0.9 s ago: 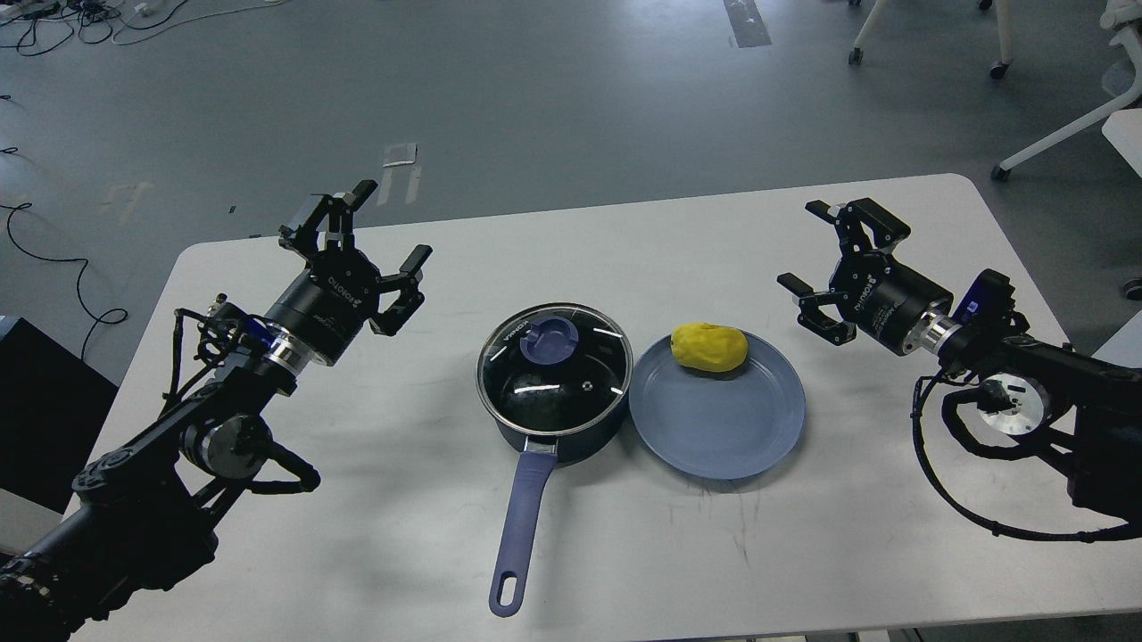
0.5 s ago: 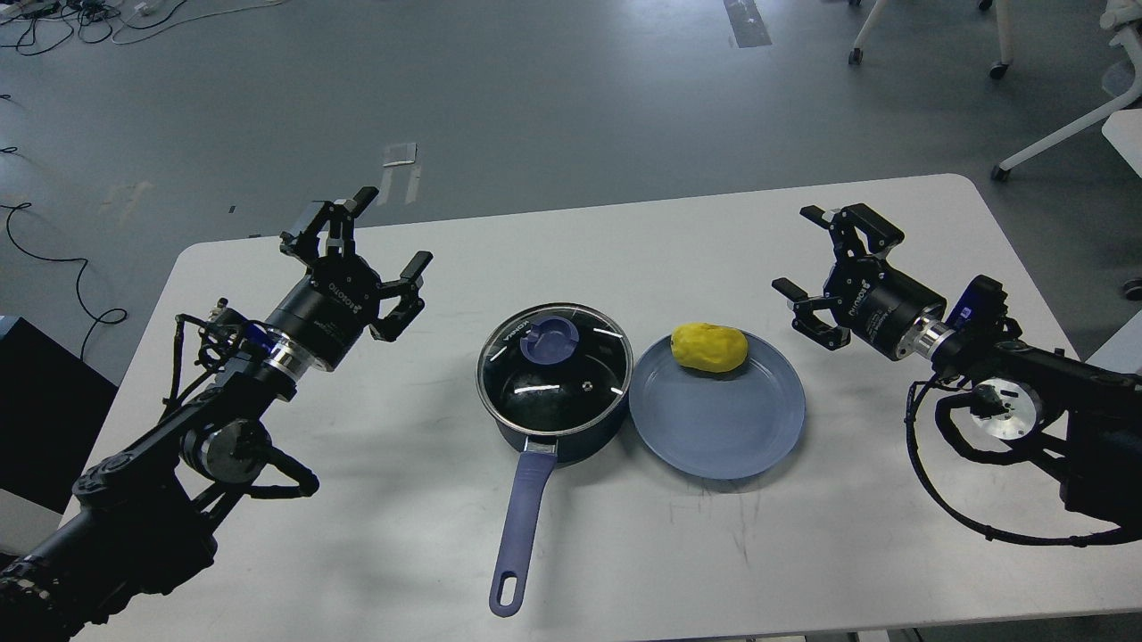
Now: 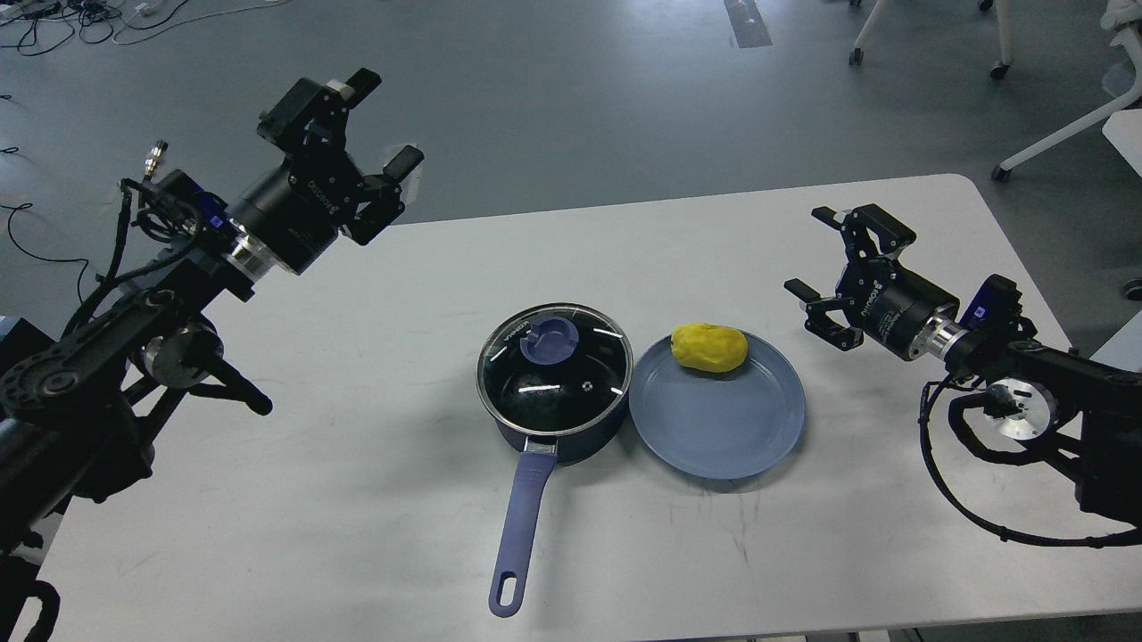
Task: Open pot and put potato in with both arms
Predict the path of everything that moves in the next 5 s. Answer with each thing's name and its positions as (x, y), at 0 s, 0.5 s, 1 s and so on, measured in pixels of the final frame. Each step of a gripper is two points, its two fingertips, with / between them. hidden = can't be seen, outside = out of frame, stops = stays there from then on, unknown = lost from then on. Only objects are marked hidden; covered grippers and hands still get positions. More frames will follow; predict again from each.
glass lid with blue knob: (553, 367) (553, 367) (553, 367) (553, 367) (516, 373) (419, 389) (323, 405) (301, 423) (305, 427) (299, 426) (294, 424)
robot's left gripper: (379, 68)/(420, 140) (595, 308)/(551, 274) (578, 359)/(536, 310) (582, 369)/(543, 324) (580, 345)/(566, 330) (462, 295)/(446, 278) (320, 366)/(301, 354) (316, 415)/(292, 404) (320, 418)/(266, 397) (277, 213)/(242, 242) (330, 154)/(347, 219)
robot's right gripper: (821, 210)/(792, 276) (832, 210)/(803, 277) (831, 214)/(803, 281) (830, 218)/(802, 284) (830, 218)/(802, 284) (831, 216)/(803, 282) (834, 215)/(806, 282) (833, 216)/(805, 283) (834, 217)/(806, 283) (833, 192)/(809, 260) (761, 242)/(796, 281)

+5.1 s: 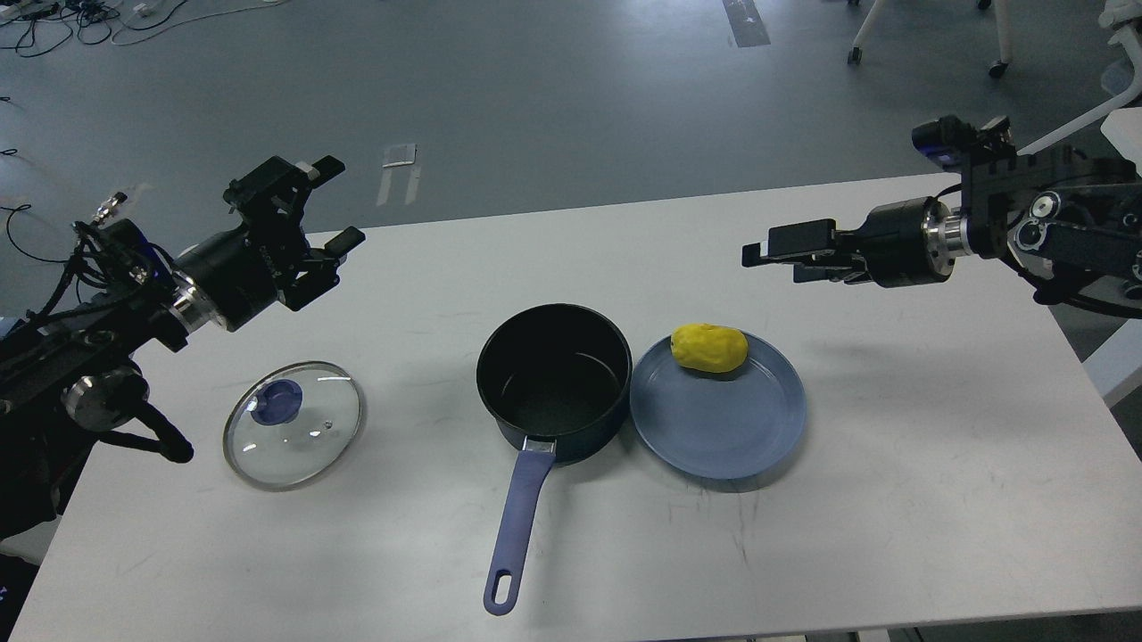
yellow potato: (708, 348) (708, 348) (708, 348) (708, 348) (708, 348) (684, 333) (625, 297) (564, 305) (571, 302) (573, 323) (558, 347)
robot's left gripper: (331, 154)/(354, 220) (307, 127)/(345, 197) (309, 140)/(347, 208) (303, 137)/(342, 206) (303, 140)/(342, 208) (301, 137)/(341, 205) (300, 133)/(340, 202) (300, 133)/(341, 201) (302, 142)/(342, 210) stops
robot's right gripper: (754, 252)/(798, 276) (726, 317)/(772, 275) (708, 353)/(739, 297) (683, 369)/(708, 313) (694, 363)/(710, 327) (707, 345)/(714, 327) (654, 279)/(665, 260) (560, 313)/(577, 293) (564, 303)/(584, 288) (560, 328)/(593, 306) (555, 337)/(604, 306)

